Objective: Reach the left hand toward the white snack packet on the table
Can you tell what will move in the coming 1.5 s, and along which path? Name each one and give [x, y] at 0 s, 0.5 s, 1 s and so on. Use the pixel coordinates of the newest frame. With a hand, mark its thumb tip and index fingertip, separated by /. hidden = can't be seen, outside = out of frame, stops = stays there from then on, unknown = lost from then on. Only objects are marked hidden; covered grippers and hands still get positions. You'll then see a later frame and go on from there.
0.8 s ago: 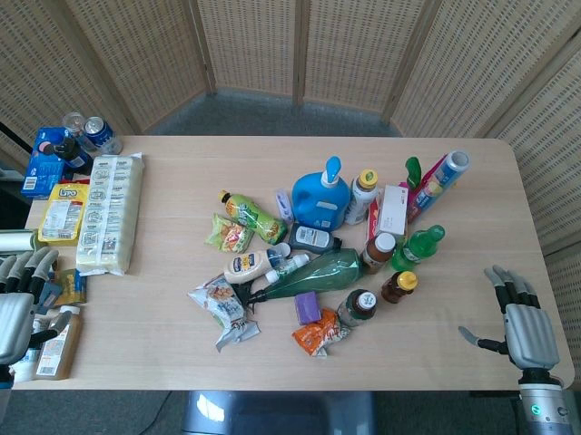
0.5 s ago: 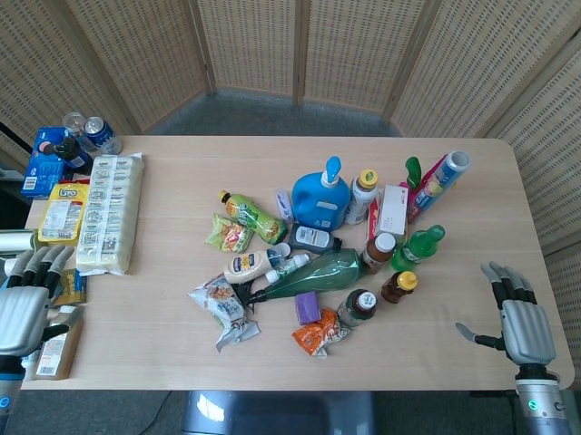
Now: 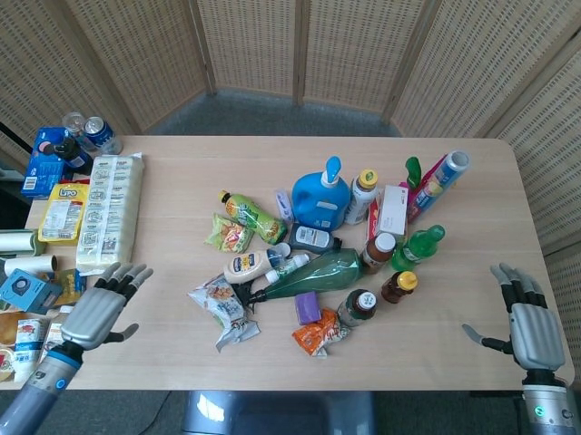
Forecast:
white snack packet: [223, 311] [223, 311] [227, 313] [240, 320]
left hand: [137, 325]/[151, 270] [177, 327]/[194, 280] [211, 328]/[227, 291] [216, 322]/[221, 303]
right hand: [464, 326]/[493, 267] [480, 329]/[514, 271] [493, 332]/[530, 274] [492, 331]/[529, 274]

